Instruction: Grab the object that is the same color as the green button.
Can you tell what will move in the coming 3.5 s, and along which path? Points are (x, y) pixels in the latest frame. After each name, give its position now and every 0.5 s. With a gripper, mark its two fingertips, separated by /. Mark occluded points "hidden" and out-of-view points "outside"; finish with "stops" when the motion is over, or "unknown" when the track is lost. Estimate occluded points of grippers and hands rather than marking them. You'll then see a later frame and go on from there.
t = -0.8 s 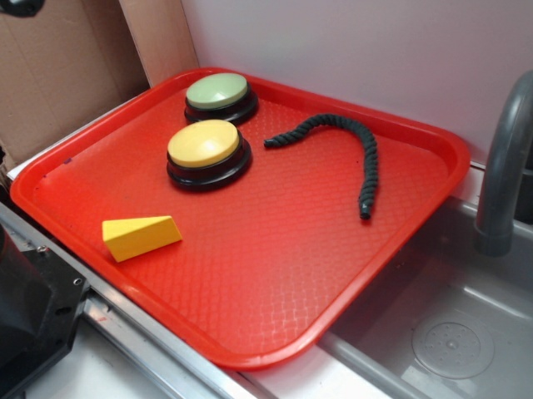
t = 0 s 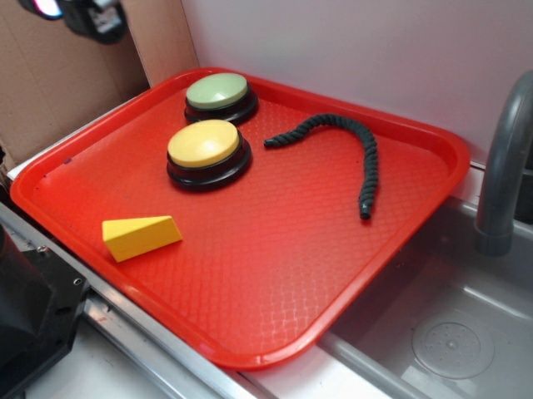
dark green rope: (351, 127) (351, 127) (351, 127) (351, 127) (351, 128) (354, 129) (335, 127) (280, 106)
robot's right gripper: (66, 23)/(111, 39) (187, 46)/(236, 63) (251, 99)/(300, 112) (279, 124)/(326, 138) (286, 136)/(328, 147) (300, 139)/(320, 144) (285, 135)/(299, 138) (223, 74)/(237, 78)

